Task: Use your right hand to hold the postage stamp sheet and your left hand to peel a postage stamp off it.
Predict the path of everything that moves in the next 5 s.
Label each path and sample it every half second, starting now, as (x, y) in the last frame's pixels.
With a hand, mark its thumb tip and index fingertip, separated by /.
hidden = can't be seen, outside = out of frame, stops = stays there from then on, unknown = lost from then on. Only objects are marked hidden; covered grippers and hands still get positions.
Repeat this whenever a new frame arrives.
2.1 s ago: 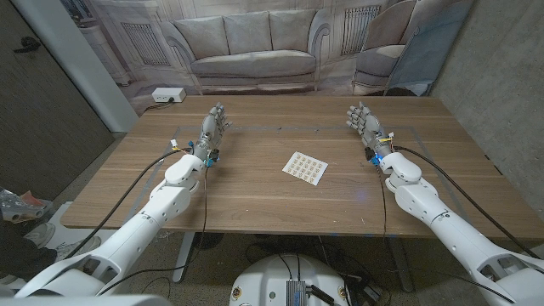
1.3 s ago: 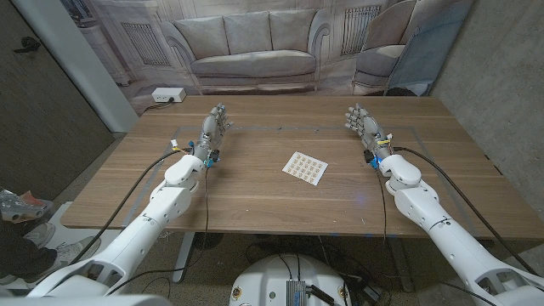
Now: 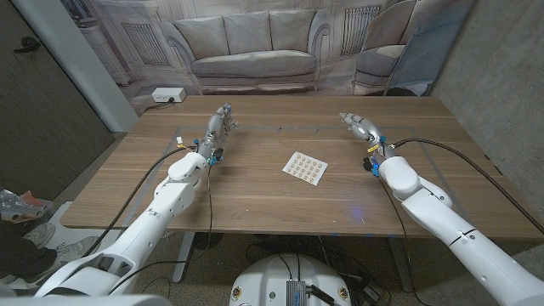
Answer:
left hand: (238, 123)/(230, 105) (240, 122)/(231, 105) (240, 122)/(232, 105) (241, 122)/(233, 105) (243, 123)/(236, 105) (247, 124)/(240, 106) (250, 125)/(243, 107) stops
right hand: (348, 128)/(340, 115) (343, 128)/(332, 118) (332, 129)/(329, 119) (321, 130)/(326, 120) (313, 135)/(323, 125) (309, 144)/(319, 132) (304, 153)/(315, 139) (302, 160)/(313, 144) (302, 166)/(311, 150) (303, 172)/(313, 156) (306, 175)/(316, 160)

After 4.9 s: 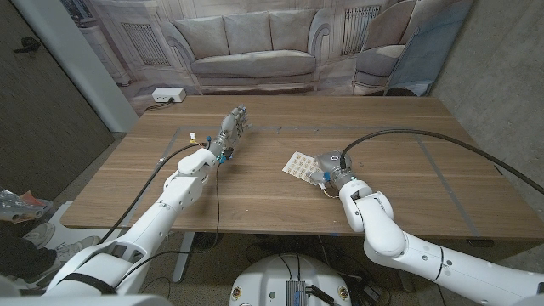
postage stamp sheet: (305, 168) (305, 168) (305, 168) (305, 167) (306, 167) (312, 165) (322, 162) (315, 151) (308, 140) (305, 134) (302, 131)
left hand: (252, 126)/(245, 107) (252, 126)/(246, 107) (252, 125)/(246, 107) (252, 125)/(246, 107) (252, 124)/(245, 106) (253, 124)/(246, 106) (253, 124)/(247, 106) (258, 122)/(254, 105) (263, 120)/(261, 103) (268, 116)/(271, 100) (276, 114)/(278, 101)
right hand: (306, 174)/(315, 160) (308, 177)/(317, 162) (309, 178)/(318, 165) (309, 179)/(319, 167) (311, 178)/(319, 168) (313, 176)/(319, 167) (315, 173)/(320, 164) (315, 162)/(321, 153) (314, 150)/(321, 142) (312, 145)/(319, 137) (310, 142)/(316, 135)

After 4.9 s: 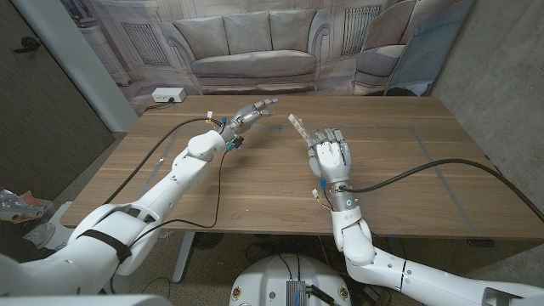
postage stamp sheet: (303, 131) (299, 130) (298, 129) (297, 128) (296, 128) (295, 127) (295, 126) (293, 125) (293, 125) (295, 124) (298, 125)
left hand: (275, 113)/(277, 100) (282, 116)/(286, 103) (285, 118)/(291, 106) (284, 117)/(291, 109) (283, 117)/(291, 112) (283, 116)/(292, 113) (283, 114)/(292, 113) (283, 112)/(287, 110) (284, 109)/(286, 106) (286, 107)/(288, 105) (290, 107)/(293, 105)
right hand: (310, 143)/(316, 135) (307, 141)/(315, 133) (306, 140)/(314, 133) (305, 140)/(312, 133) (304, 139)/(310, 133) (303, 139)/(309, 133) (302, 139)/(309, 133) (302, 140)/(309, 133) (300, 142)/(309, 133) (301, 140)/(309, 131) (307, 133)/(311, 125)

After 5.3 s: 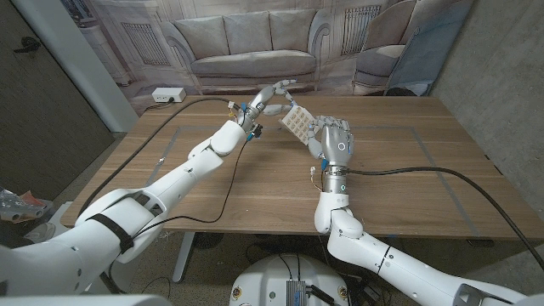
postage stamp sheet: (299, 125) (303, 125) (307, 126) (309, 129) (309, 130) (310, 131) (310, 130) (310, 128) stops
left hand: (292, 108)/(295, 105) (297, 108)/(300, 105) (301, 109)/(304, 106) (303, 110)/(306, 107) (304, 111)/(306, 108) (305, 111)/(307, 109) (305, 111)/(308, 108) (305, 109)/(308, 107) stops
right hand: (310, 130)/(312, 122) (308, 125)/(310, 117) (305, 120)/(308, 111) (304, 117)/(307, 108) (303, 116)/(307, 107) (305, 116)/(309, 107) (307, 116)/(311, 107) (306, 115)/(311, 107) (305, 116)/(311, 108) (307, 116)/(313, 106) (308, 115)/(315, 104)

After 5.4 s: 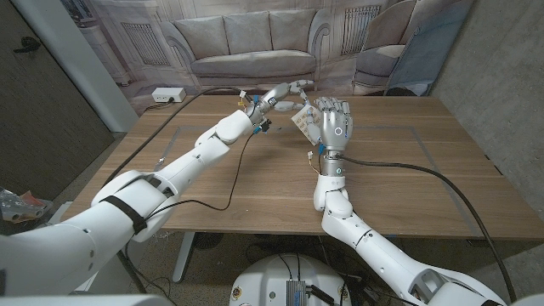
postage stamp sheet: (309, 124) (308, 124) (308, 124) (308, 124) (307, 123) (307, 123) (306, 121) (304, 122) (302, 122) (300, 123) (297, 126)
left hand: (304, 105)/(308, 103) (304, 105)/(308, 103) (304, 105)/(308, 103) (304, 105)/(308, 103) (305, 105)/(309, 103) (305, 105)/(308, 102) (303, 103)/(305, 100) (300, 104)/(303, 101) (297, 105)/(300, 103) (294, 106)/(298, 104) (291, 109)/(294, 106)

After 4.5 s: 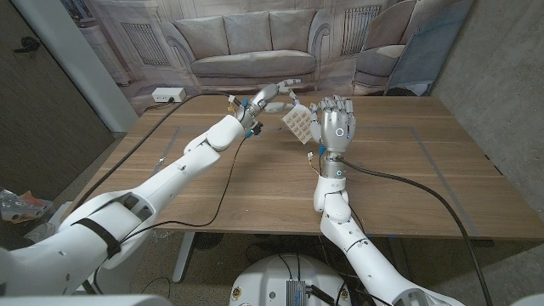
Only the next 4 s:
postage stamp sheet: (300, 123) (297, 126) (295, 128) (294, 131) (296, 139) (299, 147) (296, 155) (293, 163) (291, 168)
left hand: (294, 106)/(298, 104) (291, 109)/(294, 106) (288, 111)/(292, 109) (287, 113)/(290, 111) (289, 113)/(292, 111) (291, 115)/(292, 107) (288, 115)/(289, 108) (286, 115)/(287, 109) (284, 116)/(286, 110)
right hand: (314, 113)/(313, 106) (314, 112)/(313, 105) (313, 111)/(312, 104) (313, 110)/(312, 103) (313, 108)/(313, 101) (312, 105)/(319, 99) (313, 103)/(321, 96) (313, 101)/(323, 93) (314, 99)/(325, 91)

